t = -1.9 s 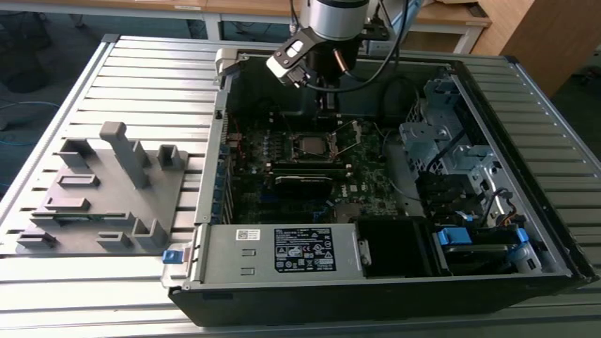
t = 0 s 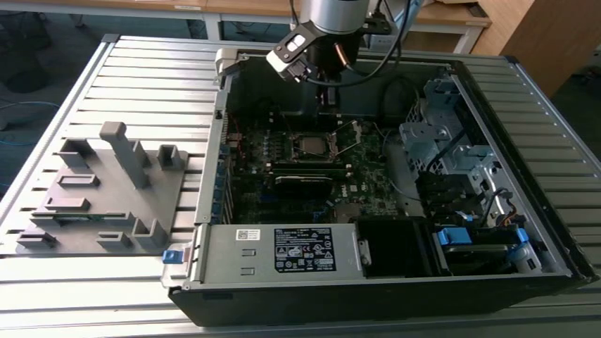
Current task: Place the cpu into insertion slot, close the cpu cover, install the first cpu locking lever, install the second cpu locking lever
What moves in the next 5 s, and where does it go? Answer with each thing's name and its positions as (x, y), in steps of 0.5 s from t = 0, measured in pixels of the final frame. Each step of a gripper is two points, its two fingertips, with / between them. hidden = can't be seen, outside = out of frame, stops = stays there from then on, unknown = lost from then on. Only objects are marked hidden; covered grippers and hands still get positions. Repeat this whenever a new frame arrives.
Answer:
gripper: (323, 121)/(323, 121) (323, 119)/(323, 119) (324, 116)/(324, 116) (324, 114)/(324, 114) (324, 113)/(324, 113) (325, 113)/(325, 113) (328, 113)/(328, 113) (331, 113)/(331, 113) (336, 113)/(336, 113) (341, 113)/(341, 113) (346, 113)/(346, 113)

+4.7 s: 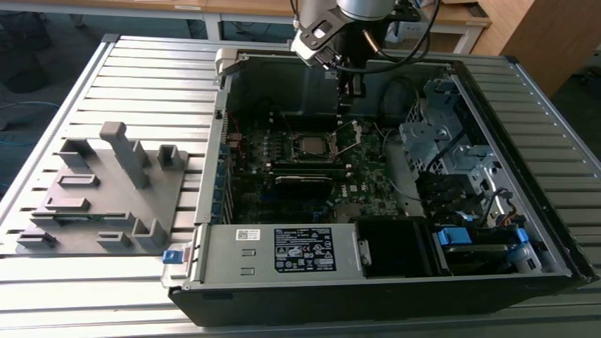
gripper: (343, 113)/(343, 113) (348, 113)/(348, 113) (355, 113)/(355, 113) (362, 113)/(362, 113) (369, 113)/(368, 113) (374, 113)/(374, 113) (375, 115)/(375, 115) (374, 119)/(374, 119) (373, 122)/(373, 122) (372, 126)/(372, 126) (371, 129)/(371, 129)

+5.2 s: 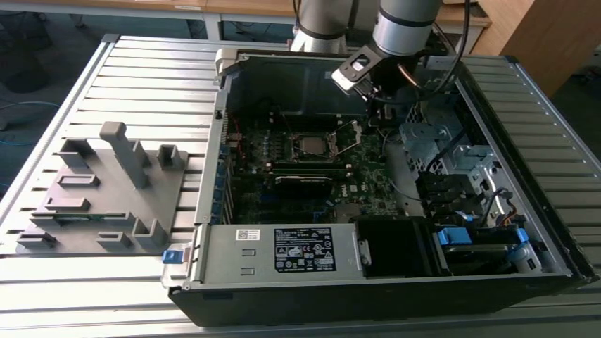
metal CPU socket cover: (346, 138) (345, 138) (345, 137) (342, 137) (339, 136) (334, 135) (328, 136) (318, 142) (313, 146) stops
gripper: (371, 130)/(371, 130) (370, 131)/(370, 131) (367, 131)/(367, 131) (362, 131)/(362, 131) (355, 131)/(355, 131) (347, 131)/(347, 131) (339, 131)/(339, 131) (335, 132)/(335, 131) stops

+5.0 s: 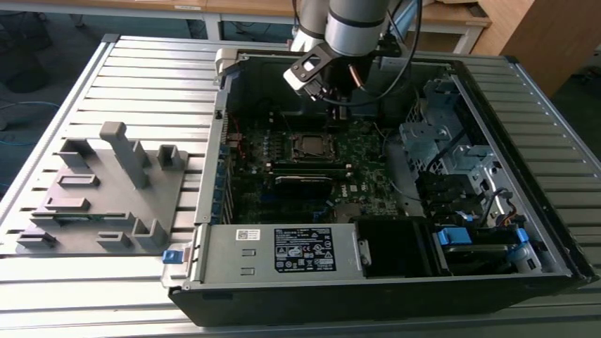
gripper: (333, 132)/(333, 132) (329, 133)/(329, 133) (326, 135)/(326, 135) (322, 136)/(322, 136) (319, 137)/(319, 137) stops

